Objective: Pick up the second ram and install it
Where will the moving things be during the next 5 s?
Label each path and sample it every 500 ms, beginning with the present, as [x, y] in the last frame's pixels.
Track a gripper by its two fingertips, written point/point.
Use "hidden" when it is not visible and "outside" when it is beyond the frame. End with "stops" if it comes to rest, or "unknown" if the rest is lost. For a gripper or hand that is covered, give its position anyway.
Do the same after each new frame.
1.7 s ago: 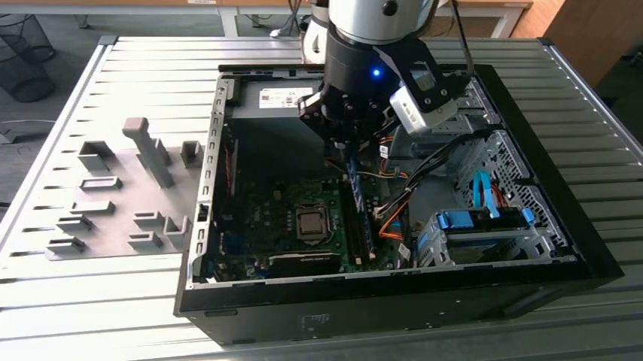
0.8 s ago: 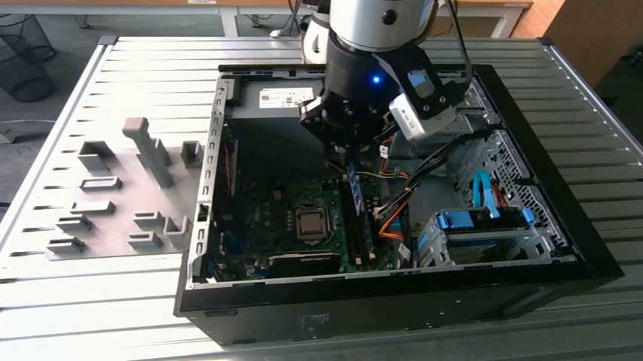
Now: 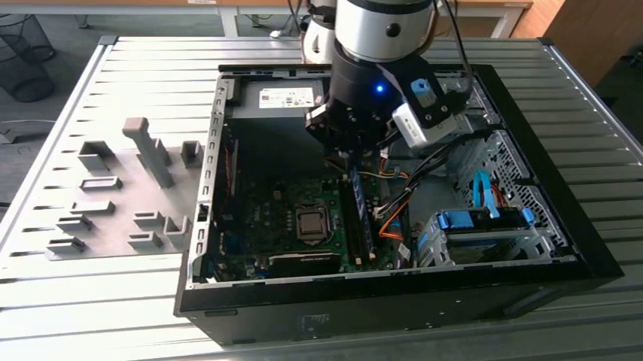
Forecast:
gripper: [353, 169]/[350, 169] [353, 173]/[350, 174] [352, 177]/[349, 178] [352, 181]/[349, 181] [351, 185]/[348, 185] [350, 188]/[348, 188] [350, 191]/[347, 191] [350, 191]/[347, 191] [350, 192]/[347, 192] [350, 195]/[347, 195] [349, 201]/[347, 201]

